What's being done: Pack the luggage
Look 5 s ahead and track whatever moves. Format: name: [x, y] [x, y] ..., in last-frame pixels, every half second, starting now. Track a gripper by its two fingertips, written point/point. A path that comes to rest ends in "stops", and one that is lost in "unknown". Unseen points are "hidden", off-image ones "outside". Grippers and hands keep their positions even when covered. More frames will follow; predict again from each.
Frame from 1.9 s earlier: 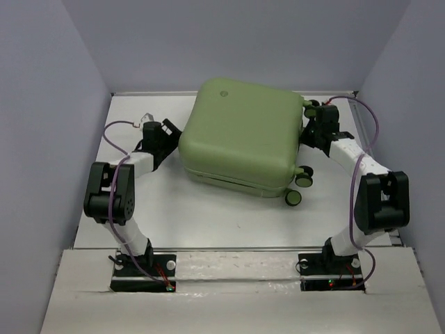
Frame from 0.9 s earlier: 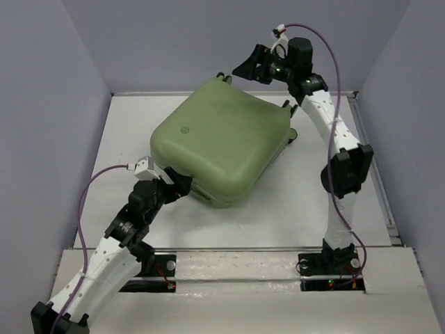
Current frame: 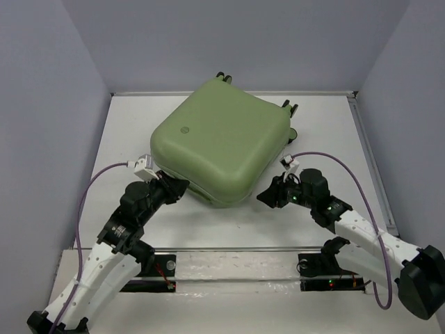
green hard-shell suitcase: [222, 141] [224, 139] [226, 138] [229, 137] [233, 134] [233, 134] [233, 134] [232, 135] [226, 138] [223, 139] [223, 140]
robot's left gripper: [187, 182]/[189, 181] [213, 205]/[214, 204] [219, 198]/[219, 197] [224, 192]/[225, 192] [220, 190]/[222, 190] [175, 118]/[194, 114] [151, 109]/[167, 97] [168, 123]/[180, 113] [162, 161]/[173, 149] [147, 123]/[164, 111] [167, 172]/[179, 170]
robot's right gripper: [256, 196]/[260, 194] [246, 194]/[251, 190] [246, 194]/[246, 194] [244, 208]/[244, 208] [222, 201]/[222, 201] [244, 210]/[249, 209] [288, 178]/[288, 178] [285, 152]/[285, 152] [275, 133]/[278, 134] [272, 103]/[281, 105] [283, 178]/[283, 178]

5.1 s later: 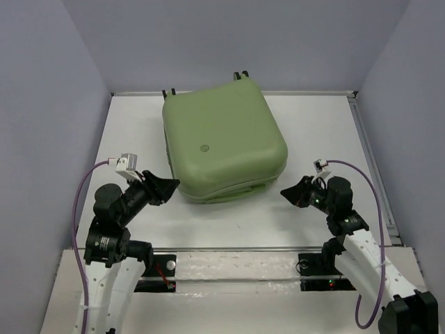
green hard-shell suitcase: [223, 140] [223, 140] [221, 138] [212, 139] [209, 140] [213, 137] [221, 130] [230, 127] [237, 129] [240, 136] [240, 137]
robot's left gripper: [172, 180]/[179, 180] [175, 193]/[184, 191] [177, 190]/[185, 188] [189, 184]/[196, 183] [184, 183]/[197, 180] [196, 199]/[211, 193] [200, 191]/[213, 181] [212, 177]/[213, 176] [220, 179]/[222, 176] [220, 191]/[226, 187] [197, 181]/[211, 175]
robot's right gripper: [280, 191]/[282, 191] [271, 185]/[277, 184] [269, 177]/[270, 176] [250, 192]/[250, 192] [253, 191]/[253, 191] [263, 181]/[263, 181] [268, 177]/[268, 177] [268, 178]/[268, 178] [228, 178]/[228, 178] [214, 187]/[219, 184] [260, 147]/[283, 145]

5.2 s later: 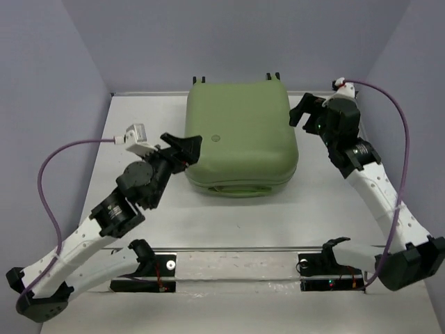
green hard-shell suitcase: [241, 137] [239, 135] [236, 135] [234, 135] [234, 134] [230, 133] [225, 132] stops
robot's left gripper: [183, 146]/[202, 138] [183, 135]/[202, 127] [207, 160]/[226, 157] [206, 139]/[225, 135] [201, 189]/[216, 187] [220, 204]/[235, 203] [224, 200]/[239, 197] [224, 195]/[238, 192] [220, 188]/[235, 185] [217, 186]/[234, 183] [221, 181]/[239, 179]
robot's right gripper: [289, 111]/[313, 116] [268, 104]/[287, 108] [239, 82]/[255, 82] [226, 79]/[240, 77] [291, 162]/[291, 162] [272, 176]/[275, 176] [264, 172]/[269, 170] [259, 176]/[266, 172] [254, 180]/[260, 175] [254, 177]/[254, 177] [252, 185]/[252, 185]

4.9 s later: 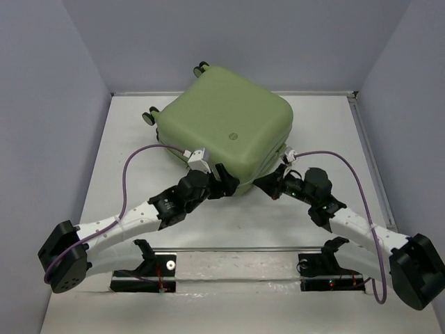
green hard-shell suitcase: [223, 129] [223, 129] [222, 127] [221, 125] [222, 125] [222, 125] [221, 124] [216, 123] stops
robot's left gripper: [220, 181]/[238, 179] [220, 178]/[237, 176] [218, 174]/[235, 172] [217, 172]/[234, 169] [220, 170]/[237, 168] [217, 172]/[233, 169] [216, 173]/[233, 171] [217, 174]/[234, 172] [216, 174]/[233, 171] [220, 169]/[238, 167] [219, 167]/[239, 166]
robot's right gripper: [253, 182]/[253, 182] [261, 178]/[267, 175] [251, 174]/[257, 168] [253, 172]/[253, 172] [244, 199]/[244, 199] [258, 169]/[265, 166] [253, 172]/[258, 170] [250, 167]/[255, 165] [249, 164]/[249, 164] [246, 179]/[246, 179] [230, 182]/[230, 182]

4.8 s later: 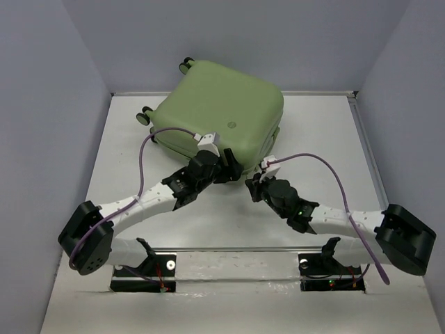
green hard-shell suitcase: [217, 122] [213, 122] [213, 124] [214, 125] [214, 125] [223, 133] [238, 143] [238, 137] [228, 130] [224, 127] [224, 127]
robot's left gripper: [225, 168]/[242, 166] [193, 151]/[214, 147] [133, 127]/[147, 111] [140, 114]/[151, 98] [145, 110]/[149, 100] [146, 128]/[151, 118] [171, 161]/[176, 153] [170, 145]/[176, 135] [158, 143]/[164, 133] stops
robot's right gripper: [243, 182]/[243, 182] [225, 186]/[225, 186] [224, 188]/[224, 188] [226, 189]/[226, 189] [226, 190]/[226, 190] [215, 194]/[215, 194] [218, 191]/[218, 191] [262, 194]/[272, 192] [248, 183]/[257, 179] [278, 173]/[288, 172] [268, 167]/[276, 164]

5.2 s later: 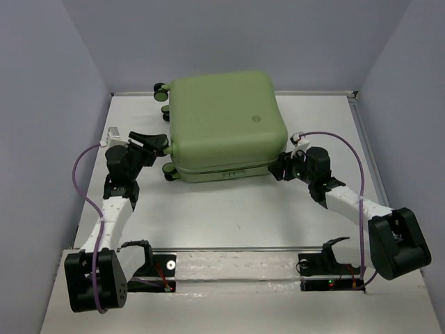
green hard-shell suitcase: [224, 127] [224, 126] [223, 126] [223, 126] [222, 125] [221, 125] [233, 127] [233, 128] [229, 132] [234, 135] [236, 134]
robot's left gripper: [160, 146]/[165, 136] [160, 145]/[166, 135] [161, 148]/[166, 138] [161, 149]/[167, 139] [163, 150]/[168, 140] [156, 148]/[161, 137] [175, 151]/[180, 143] [182, 159]/[190, 151] [180, 165]/[190, 159] [204, 174]/[215, 173] [236, 186]/[244, 187]
robot's right gripper: [268, 167]/[277, 164] [271, 165]/[281, 162] [272, 162]/[274, 162] [273, 160]/[281, 158] [272, 159]/[272, 159] [263, 167]/[263, 167] [209, 186]/[209, 186] [197, 189]/[197, 189] [183, 202]/[190, 192] [268, 172]/[270, 172] [281, 143]/[282, 143]

